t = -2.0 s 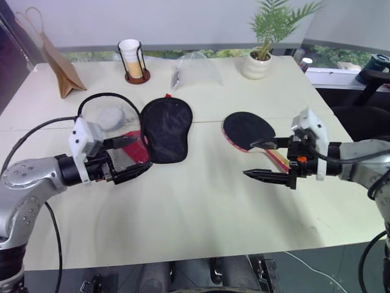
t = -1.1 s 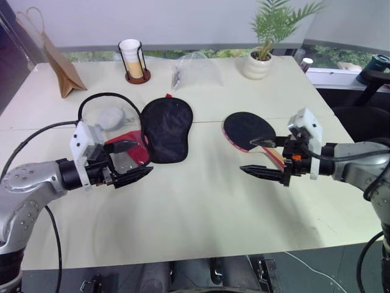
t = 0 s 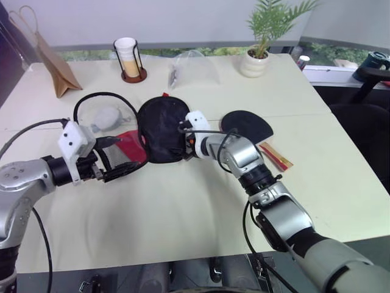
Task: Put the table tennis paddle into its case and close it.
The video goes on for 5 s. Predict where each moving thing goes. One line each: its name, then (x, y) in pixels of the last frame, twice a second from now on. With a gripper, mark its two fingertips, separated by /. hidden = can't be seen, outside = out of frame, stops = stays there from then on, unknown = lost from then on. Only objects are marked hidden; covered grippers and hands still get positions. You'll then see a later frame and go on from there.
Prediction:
table tennis paddle: (254, 137) (254, 137) (254, 137) (254, 137) (254, 137) (254, 137) (254, 137) (269, 116) (219, 128) (209, 138) (202, 145)
black and red paddle case: (133, 132) (135, 136) (152, 156) (172, 167) stops
pale blue plush zipper charm: (107, 118) (107, 120) (120, 127) (139, 134) stops
left gripper: (121, 139)/(139, 163) (121, 137)/(138, 161) (123, 133)/(141, 157) (128, 134)/(144, 159) (130, 136)/(147, 160) (138, 135)/(154, 159) (137, 136)/(152, 160) (150, 131)/(163, 156) (156, 121)/(168, 146) (158, 124)/(169, 149) (159, 126)/(170, 152)
right gripper: (175, 136)/(170, 153) (176, 144)/(174, 150) (204, 159)/(203, 163) (227, 169)/(226, 172) (240, 150)/(227, 169) (285, 146)/(270, 161) (278, 157)/(272, 163) (291, 137)/(284, 141) (241, 149)/(235, 153) (231, 158)/(226, 163) (223, 163)/(216, 170)

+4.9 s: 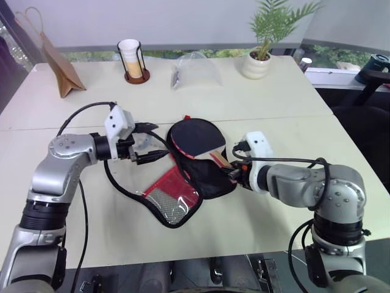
table tennis paddle: (202, 145) (200, 148) (199, 149) (201, 150) (205, 150) (211, 148) (213, 148) (212, 148) (211, 148) (208, 148) (205, 150)
black and red paddle case: (172, 168) (172, 168) (172, 168) (172, 168) (176, 167) (187, 164) (198, 156) (207, 155) (211, 154) (208, 154) (205, 156)
pale blue plush zipper charm: (139, 134) (139, 134) (139, 134) (139, 134) (144, 133) (152, 132) (153, 134) (152, 134) (151, 134) (147, 135) (146, 137)
left gripper: (158, 126)/(169, 152) (159, 127)/(170, 152) (141, 126)/(151, 153) (77, 129)/(91, 156) (96, 142)/(107, 167) (147, 139)/(154, 162) (168, 127)/(175, 149) (177, 117)/(186, 140) (168, 111)/(180, 132) (154, 112)/(171, 132) (151, 112)/(168, 131)
right gripper: (225, 164)/(219, 169) (213, 163)/(202, 174) (249, 140)/(233, 159) (244, 133)/(233, 158) (241, 137)/(237, 168) (245, 134)/(241, 165) (248, 133)/(241, 164) (246, 133)/(234, 157) (246, 147)/(232, 164) (243, 167)/(232, 179) (234, 171)/(226, 182)

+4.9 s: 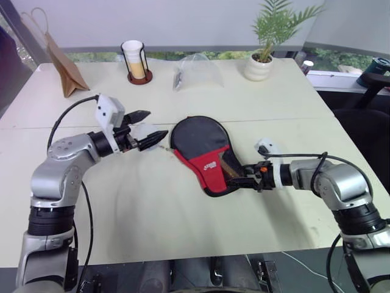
table tennis paddle: (205, 150) (202, 153) (207, 159) (211, 176) stops
black and red paddle case: (205, 155) (203, 159) (206, 169) (210, 189) stops
pale blue plush zipper charm: (145, 137) (149, 137) (150, 138) (157, 146) (155, 146) (154, 146) (157, 145) (156, 145) (156, 144) (161, 140) (179, 125)
left gripper: (151, 112)/(169, 131) (148, 111)/(167, 130) (148, 110)/(166, 129) (146, 106)/(165, 125) (149, 112)/(165, 134) (151, 119)/(166, 143) (143, 125)/(157, 149) (145, 130)/(157, 153) (154, 134)/(165, 156) (162, 135)/(169, 147) (181, 123)/(186, 131)
right gripper: (235, 169)/(226, 181) (228, 181)/(226, 185) (224, 196)/(222, 199) (222, 223)/(220, 227) (241, 177)/(232, 190) (260, 131)/(245, 153) (212, 143)/(204, 168) (198, 154)/(191, 176) stops

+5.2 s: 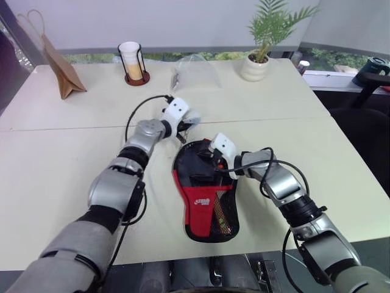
pale blue plush zipper charm: (188, 118) (221, 114) (240, 120) (240, 145) (249, 148) (246, 150) (246, 150) (247, 150) (245, 149) (250, 146) (261, 154)
left gripper: (190, 117)/(194, 125) (220, 113)/(224, 120) (240, 119)/(245, 126) (231, 111)/(249, 121) (208, 96)/(223, 111) (206, 130)/(204, 155) (214, 150)/(214, 175) (214, 157)/(213, 183) (214, 157)/(214, 182) stops
right gripper: (196, 153)/(190, 176) (195, 154)/(188, 178) (195, 155)/(188, 178) (196, 155)/(188, 178) (198, 156)/(191, 178) (233, 118)/(217, 139) (258, 129)/(240, 145) (264, 134)/(246, 146) (250, 141)/(236, 149) (248, 147)/(240, 151) (258, 156)/(251, 161)

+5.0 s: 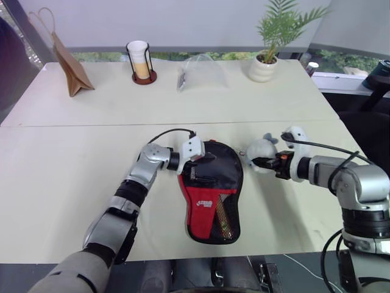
black and red paddle case: (211, 190) (212, 191) (213, 191) (213, 191) (213, 191) (214, 192) (216, 193) stops
pale blue plush zipper charm: (261, 154) (274, 172) (280, 189) (277, 200) (271, 211) (272, 225) (275, 235) (282, 242) (262, 243) (267, 256) (280, 257)
right gripper: (258, 156)/(251, 161) (271, 173)/(264, 178) (277, 191)/(271, 197) (274, 202)/(271, 209) (271, 213)/(270, 221) (271, 223)/(272, 233) (273, 233)/(276, 242) (278, 238)/(282, 247) (260, 238)/(265, 247) (262, 249)/(268, 258) (273, 250)/(280, 259)

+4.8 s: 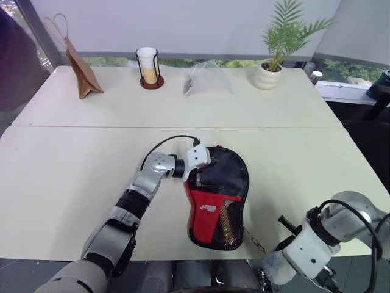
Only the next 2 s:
pale blue plush zipper charm: (279, 267) (281, 242) (274, 214) (260, 195) (260, 195)
left gripper: (219, 161)/(220, 187) (220, 160)/(220, 186) (218, 157)/(219, 182) (204, 140)/(209, 164) (178, 124)/(186, 148)
right gripper: (272, 259)/(280, 267) (275, 237)/(280, 246) (272, 198)/(276, 216) (273, 148)/(273, 179) (287, 132)/(283, 162)

